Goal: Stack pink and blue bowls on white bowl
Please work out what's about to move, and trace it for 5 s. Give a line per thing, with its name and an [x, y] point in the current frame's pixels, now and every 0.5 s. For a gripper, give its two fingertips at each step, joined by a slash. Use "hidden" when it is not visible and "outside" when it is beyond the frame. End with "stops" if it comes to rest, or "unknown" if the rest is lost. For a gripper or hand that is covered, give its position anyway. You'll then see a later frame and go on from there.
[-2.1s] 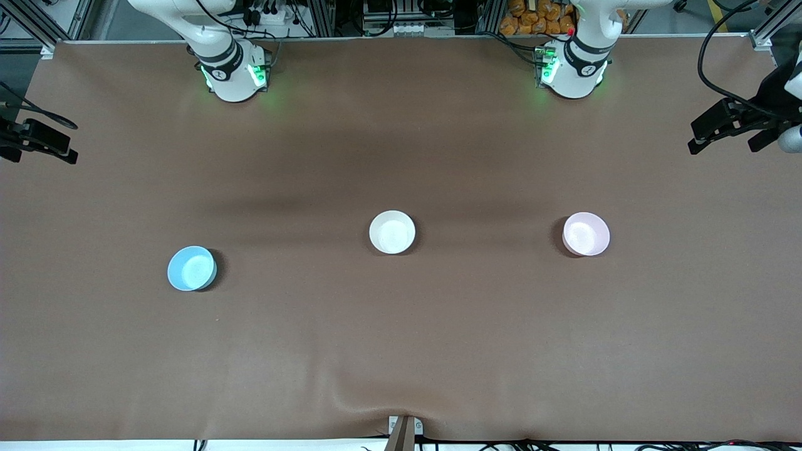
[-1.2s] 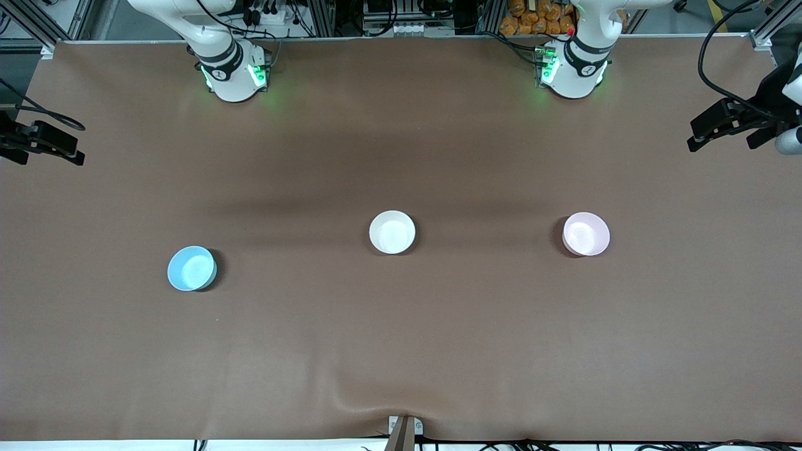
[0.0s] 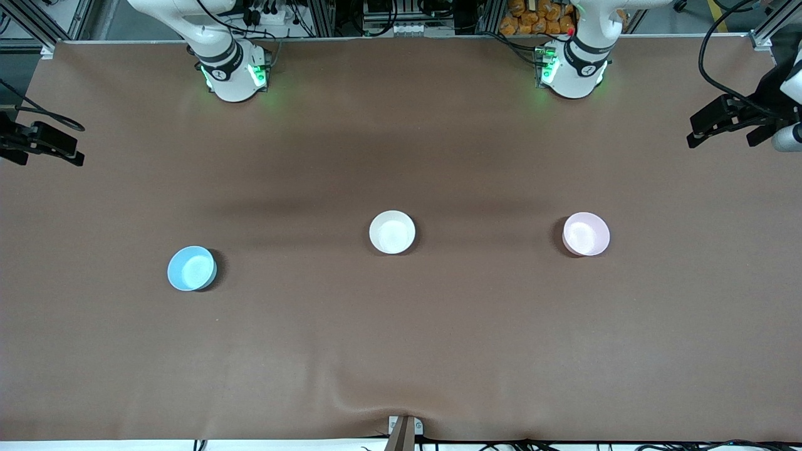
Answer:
robot's left gripper: [691, 144]/[746, 142] [686, 147]/[741, 146] [686, 148]/[740, 147] [659, 184]/[707, 183] [613, 228]/[653, 228] [599, 233]/[637, 232] [595, 235]/[630, 235] [597, 237]/[631, 234] [594, 234]/[627, 231] [592, 230]/[619, 228] [602, 229]/[604, 229]
robot's right gripper: [33, 161]/[84, 162] [32, 161]/[83, 162] [30, 163]/[82, 164] [38, 167]/[89, 168] [51, 171]/[101, 170] [88, 189]/[135, 186] [111, 198]/[157, 193] [110, 200]/[156, 196] [110, 204]/[156, 200] [112, 196]/[156, 195] [101, 217]/[143, 219]

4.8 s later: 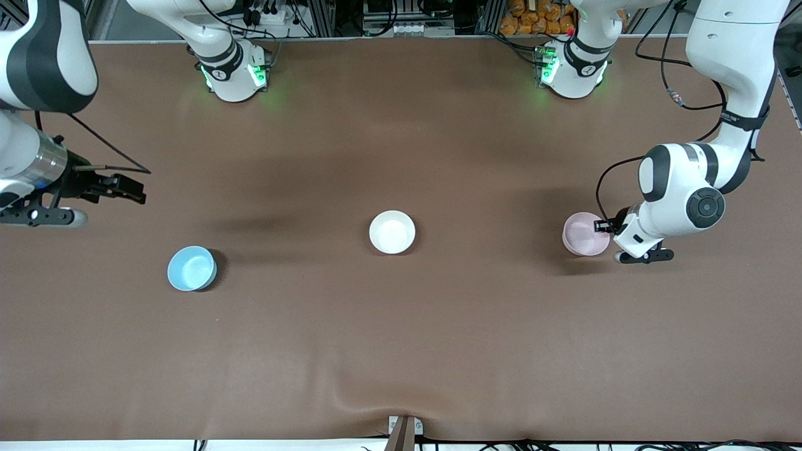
pink bowl: [585, 234] [583, 232] [570, 229] [517, 219] [463, 209] [414, 205] [393, 213] [390, 220] [389, 225] stops
robot's left gripper: [597, 229]/[610, 228] [603, 229]/[603, 229] [593, 228]/[594, 228] [545, 215]/[545, 215] [485, 202]/[486, 202] [418, 188]/[419, 188] [416, 204]/[416, 204] [408, 209]/[409, 209] [410, 217]/[410, 217] [404, 220]/[416, 216] [420, 232]/[454, 222]
robot's right gripper: [102, 200]/[145, 201] [102, 234]/[143, 237] [102, 267]/[143, 270] [100, 265]/[142, 268] [111, 258]/[152, 259] [145, 252]/[181, 248] [150, 260]/[184, 255] [162, 260]/[194, 254] [163, 255]/[194, 251] [176, 254]/[190, 252] [183, 253]/[184, 253]

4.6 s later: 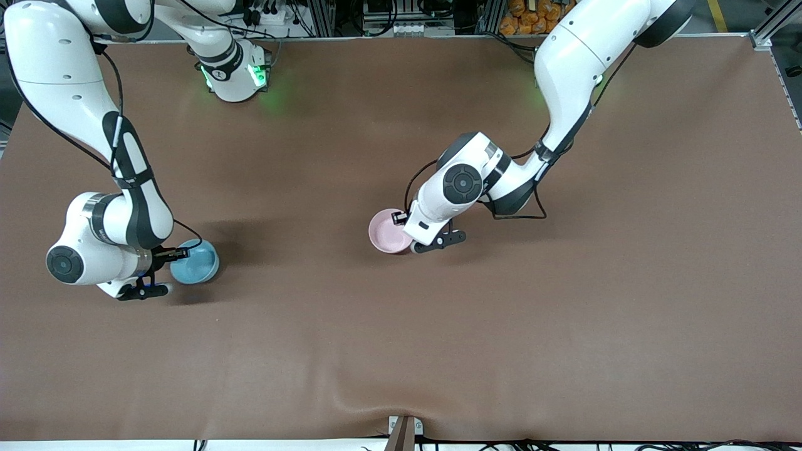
blue bowl: [194, 262] [203, 263] [211, 264] [265, 257] [345, 241] [371, 232] [392, 221] [396, 220] [399, 219] [392, 226] [391, 229]
robot's left gripper: [402, 221]/[418, 217] [426, 231]/[461, 221] [509, 208]/[551, 194] [609, 178]/[656, 164] [672, 162]/[722, 146] [700, 140]/[754, 125] [699, 146]/[753, 132] [693, 152]/[747, 139] [678, 152]/[729, 142] [663, 161]/[712, 151] [663, 160]/[712, 152]
robot's right gripper: [178, 254]/[189, 252] [183, 254]/[184, 254] [187, 268]/[188, 268] [236, 268]/[237, 268] [332, 252]/[334, 251] [354, 239]/[355, 239] [375, 224]/[376, 224] [378, 222]/[379, 222] [381, 219]/[382, 219] [373, 225]/[375, 225] [373, 225]/[374, 225]

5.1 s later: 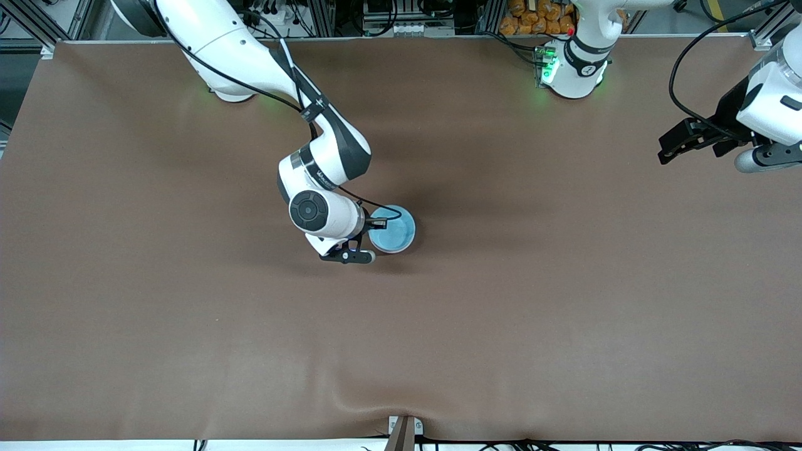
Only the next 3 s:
robot's right gripper: [372, 225]/[375, 225] [360, 225]/[386, 226] [328, 233]/[363, 234] [189, 212]/[231, 206] [85, 165]/[132, 162] [53, 150]/[103, 152] [33, 153]/[88, 155]

